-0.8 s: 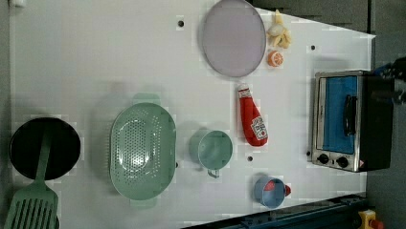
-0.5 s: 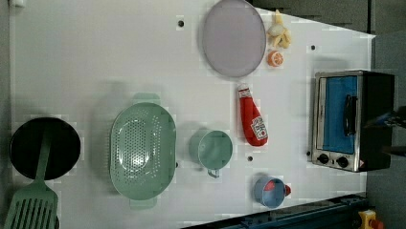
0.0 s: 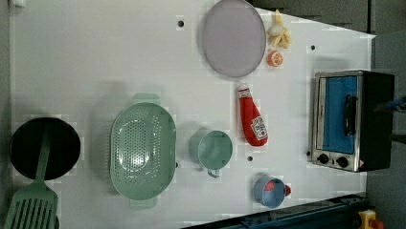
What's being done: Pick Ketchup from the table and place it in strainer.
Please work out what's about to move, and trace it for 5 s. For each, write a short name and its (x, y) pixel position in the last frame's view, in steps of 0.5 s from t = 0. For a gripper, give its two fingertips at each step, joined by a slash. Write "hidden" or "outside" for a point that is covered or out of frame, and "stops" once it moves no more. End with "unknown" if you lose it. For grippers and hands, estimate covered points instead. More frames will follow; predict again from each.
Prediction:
red ketchup bottle: (252, 118) (252, 118) (252, 118) (252, 118) (252, 118) (255, 118) (267, 121) (283, 123) (278, 124) (263, 128) (211, 140)
robot gripper: (375, 109)/(398, 127) (308, 108)/(329, 120) (282, 119)/(298, 120) (266, 123)/(283, 123) (250, 126)/(267, 126) (243, 128)/(257, 127) (255, 132)/(268, 131) (272, 135)/(283, 135) (265, 137)/(277, 138) (247, 141)/(259, 142) (195, 153)/(209, 153)

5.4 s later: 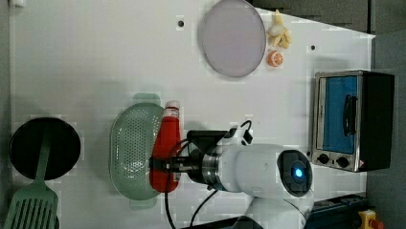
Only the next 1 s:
red ketchup bottle: (166, 151) (156, 153) (146, 151)
robot gripper: (150, 163)/(164, 162) (139, 165)/(155, 163) (147, 154)/(171, 154)

